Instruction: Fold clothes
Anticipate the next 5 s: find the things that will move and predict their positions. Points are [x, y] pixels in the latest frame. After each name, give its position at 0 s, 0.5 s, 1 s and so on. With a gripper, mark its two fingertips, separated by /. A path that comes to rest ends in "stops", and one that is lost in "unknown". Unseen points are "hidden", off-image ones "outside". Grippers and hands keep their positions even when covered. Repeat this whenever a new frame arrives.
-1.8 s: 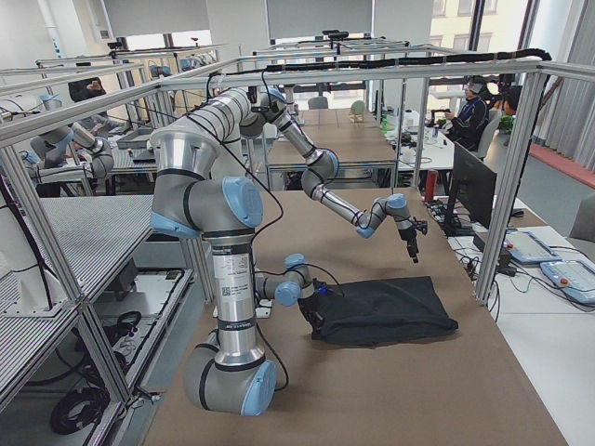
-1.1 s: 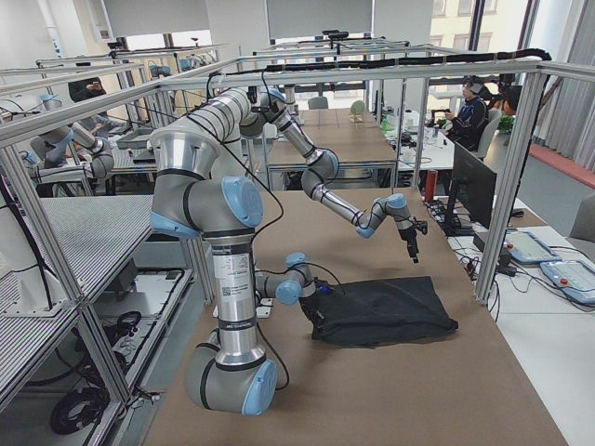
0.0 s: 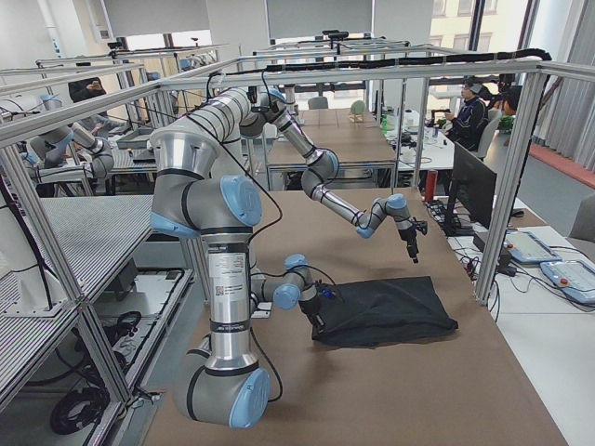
black garment: [383, 312] [381, 314] [379, 315] [377, 317] [377, 317] stops
left gripper: [322, 333]/[324, 330] [327, 331]/[329, 329] [333, 330]/[335, 327] [338, 329]/[341, 326] [351, 330]/[354, 327] [358, 331]/[361, 328] [358, 331]/[360, 329] [357, 332]/[360, 330] [360, 333]/[362, 331] [371, 335]/[374, 333] [383, 338]/[385, 335]

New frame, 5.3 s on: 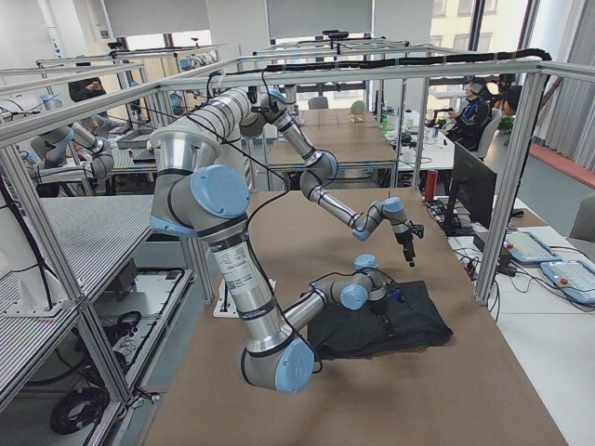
left gripper: [390, 339]/[392, 336] [396, 342]/[399, 339] [404, 346]/[407, 344] [422, 368]/[426, 366] [426, 356]/[429, 354] [429, 342]/[432, 339] [434, 339]/[437, 337] [446, 358]/[449, 356] [451, 365]/[454, 363] [448, 359]/[452, 357] [446, 353]/[449, 351]
right gripper: [411, 267]/[414, 265] [411, 267]/[414, 265] [411, 267]/[414, 265] [410, 268]/[413, 266] [410, 268]/[413, 266] [410, 268]/[413, 266] [410, 268]/[413, 266] [409, 268]/[412, 266] [402, 272]/[404, 270] [386, 279]/[389, 278] [370, 286]/[373, 285]

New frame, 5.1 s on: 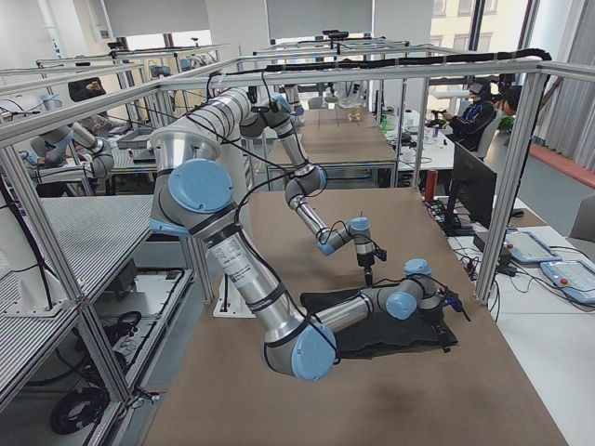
black garment: [374, 321] [375, 318] [376, 313] [378, 302] [379, 296] stops
left gripper: [445, 352]/[449, 350] [445, 352]/[449, 350] [445, 351]/[449, 349] [444, 351]/[448, 349] [426, 346]/[430, 344] [388, 337]/[392, 335] [350, 328]/[354, 327] [328, 323]/[332, 322] stops
right gripper: [368, 287]/[371, 286] [371, 283]/[374, 282] [374, 278]/[377, 277] [378, 271]/[380, 270] [372, 265]/[375, 264] [356, 262]/[359, 260] [340, 258]/[343, 256] [329, 258]/[332, 255] [325, 262]/[328, 259] [321, 265]/[324, 262] [319, 267]/[323, 264]

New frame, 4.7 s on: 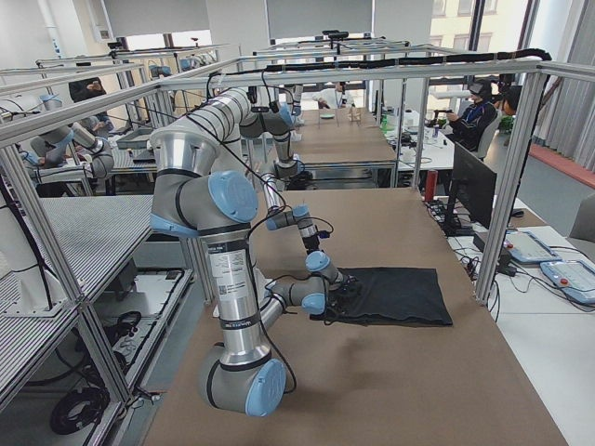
black garment: [379, 296] [379, 296] [379, 296] [379, 296] [379, 296] [380, 296] [380, 296] [381, 296] [381, 296] [373, 299] [357, 303]
left gripper: [326, 324]/[330, 322] [325, 324]/[329, 322] [324, 324]/[328, 322] [324, 325]/[328, 323] [325, 325]/[328, 324] [324, 323]/[327, 322] [324, 320]/[326, 319] [323, 317]/[326, 316] [323, 315]/[325, 315] [320, 309]/[323, 308] [315, 298]/[318, 297]
right gripper: [319, 267]/[323, 264] [319, 267]/[323, 264] [320, 267]/[323, 265] [320, 268]/[324, 266] [321, 269]/[324, 267] [321, 268]/[324, 267] [321, 268]/[324, 266] [321, 268]/[324, 266] [321, 267]/[324, 265] [323, 260]/[326, 258] [327, 246]/[330, 245]

